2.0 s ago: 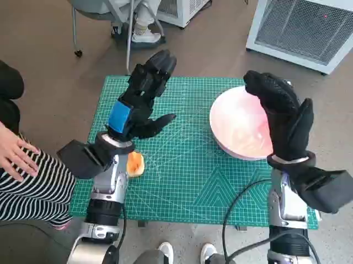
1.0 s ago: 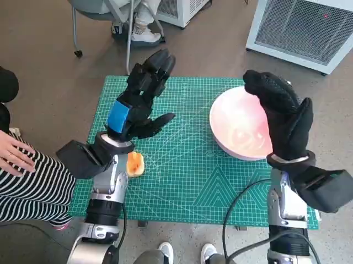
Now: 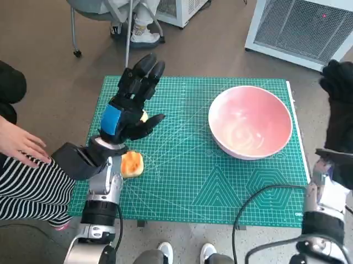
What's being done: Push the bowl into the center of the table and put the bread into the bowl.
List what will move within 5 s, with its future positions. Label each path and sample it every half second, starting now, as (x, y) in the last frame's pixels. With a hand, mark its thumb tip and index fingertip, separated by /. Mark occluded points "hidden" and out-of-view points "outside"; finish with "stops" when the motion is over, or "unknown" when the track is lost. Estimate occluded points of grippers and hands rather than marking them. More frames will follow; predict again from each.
pink bowl: (251, 123) (251, 123) (246, 123) (231, 124) (216, 126) (209, 127) (204, 129) stops
left robot hand: (164, 116)/(162, 63) (159, 114)/(155, 63) (156, 114)/(151, 63) (153, 113)/(149, 62) (151, 113)/(146, 62) (149, 115)/(145, 64) (144, 119)/(142, 68) (127, 131)/(133, 79) (109, 143)/(125, 91) (103, 160)/(126, 112) (99, 178)/(129, 136)
right robot hand: (352, 92)/(328, 65) (348, 96)/(318, 81) (332, 98)/(301, 93) (304, 97)/(278, 94) (289, 92)/(264, 89) (285, 86)/(258, 83) (283, 83)/(253, 77) (296, 92)/(248, 74) (308, 101)/(243, 70) (309, 104)/(240, 71) (307, 106)/(238, 73)
human hand: (46, 145)/(49, 157) (50, 140)/(51, 153) (52, 133)/(51, 144) (56, 121)/(52, 129) (66, 110)/(63, 119) (74, 101)/(71, 110) (80, 94)/(77, 103) (78, 96)/(74, 104) (76, 99)/(71, 104) (74, 98)/(70, 105) (71, 96)/(70, 107)

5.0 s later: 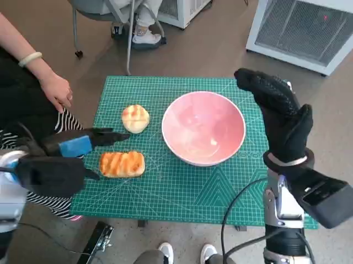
oblong bread loaf: (122, 164) (122, 164) (122, 164) (122, 162) (121, 161) (125, 147) (143, 114) (194, 108) (208, 117) (208, 135) (206, 129)
left robot hand: (99, 178)/(129, 136) (105, 177)/(134, 144) (111, 177)/(138, 150) (113, 175)/(138, 149) (115, 173)/(139, 148) (120, 161)/(142, 135) (138, 130)/(162, 100) (186, 122)/(215, 94) (200, 129)/(228, 106) (199, 136)/(225, 113) (172, 129)/(203, 84)
right robot hand: (307, 106)/(238, 73) (305, 107)/(237, 75) (304, 108)/(236, 77) (304, 108)/(237, 77) (304, 108)/(237, 77) (304, 108)/(238, 78) (307, 109)/(241, 78) (311, 111)/(244, 79) (316, 114)/(250, 82) (320, 118)/(254, 84) (320, 118)/(254, 84)

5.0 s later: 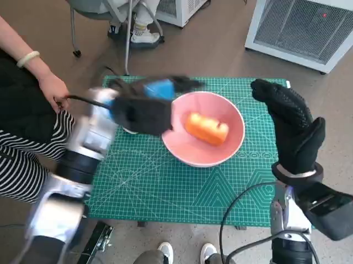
oblong bread loaf: (206, 129) (200, 142) stops
round bread bun: (135, 119) (135, 119) (135, 119) (135, 119) (135, 119) (135, 119) (133, 120) (133, 115) (135, 101) (144, 97) (161, 108)
left robot hand: (172, 129)/(203, 84) (147, 109)/(172, 58) (134, 113)/(154, 67) (129, 118)/(148, 78) (130, 123)/(149, 91) (131, 129)/(150, 103) (131, 131)/(148, 112) (132, 127)/(147, 111) (133, 114)/(148, 95) (140, 110)/(158, 88) (156, 120)/(179, 95)
human hand: (69, 98)/(67, 108) (72, 97)/(69, 107) (70, 97)/(68, 108) (70, 98)/(68, 108) (71, 98)/(68, 108) (71, 99)/(69, 109) (72, 98)/(69, 109) (73, 98)/(70, 108) (75, 98)/(72, 108) stops

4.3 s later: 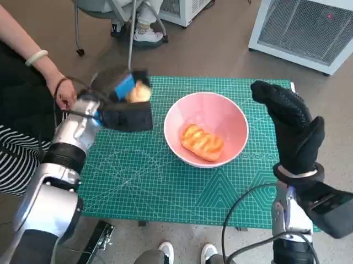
round bread bun: (137, 93) (154, 103) (172, 114) (185, 127) (183, 136) stops
left robot hand: (134, 106)/(149, 85) (149, 116)/(170, 92) (165, 127)/(192, 99) (177, 135)/(210, 101) (181, 131)/(208, 80) (182, 118)/(193, 53) (175, 114)/(181, 48) (166, 118)/(174, 56) (163, 119)/(170, 58) (161, 119)/(167, 59) (160, 117)/(165, 58)
right robot hand: (320, 117)/(254, 85) (320, 117)/(254, 85) (320, 117)/(255, 85) (320, 117)/(255, 85) (323, 117)/(256, 85) (329, 115)/(260, 81) (335, 106)/(262, 69) (341, 90)/(263, 54) (339, 79)/(261, 47) (336, 76)/(260, 47) (334, 78)/(259, 50)
human hand: (76, 98)/(73, 108) (76, 98)/(73, 108) (76, 98)/(73, 108) (75, 97)/(73, 108) (74, 96)/(72, 106) (74, 98)/(71, 107) (73, 108)/(69, 117) (69, 125)/(63, 133) (22, 165)/(16, 173) outside outside

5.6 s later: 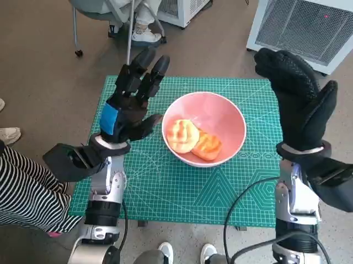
left robot hand: (162, 116)/(167, 57) (163, 114)/(169, 56) (165, 115)/(172, 56) (166, 116)/(173, 57) (167, 116)/(174, 58) (167, 117)/(174, 59) (166, 117)/(173, 59) (164, 117)/(169, 61) (163, 118)/(169, 61) (163, 118)/(168, 61) (161, 118)/(165, 59)
right robot hand: (333, 82)/(259, 52) (333, 85)/(260, 55) (332, 90)/(261, 58) (331, 95)/(262, 63) (331, 100)/(263, 67) (328, 103)/(263, 70) (324, 104)/(261, 71) (323, 106)/(261, 73) (323, 106)/(260, 73) (322, 107)/(259, 74) (319, 108)/(256, 75)

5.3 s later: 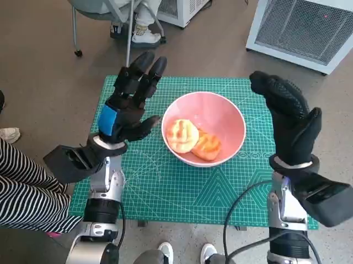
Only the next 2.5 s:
left robot hand: (159, 117)/(164, 58) (158, 117)/(162, 58) (157, 118)/(161, 58) (155, 118)/(160, 58) (152, 119)/(157, 58) (146, 118)/(152, 59)
right robot hand: (317, 108)/(254, 75) (317, 108)/(253, 75) (315, 109)/(251, 75) (312, 110)/(249, 76) (309, 110)/(247, 77) (305, 111)/(243, 78)

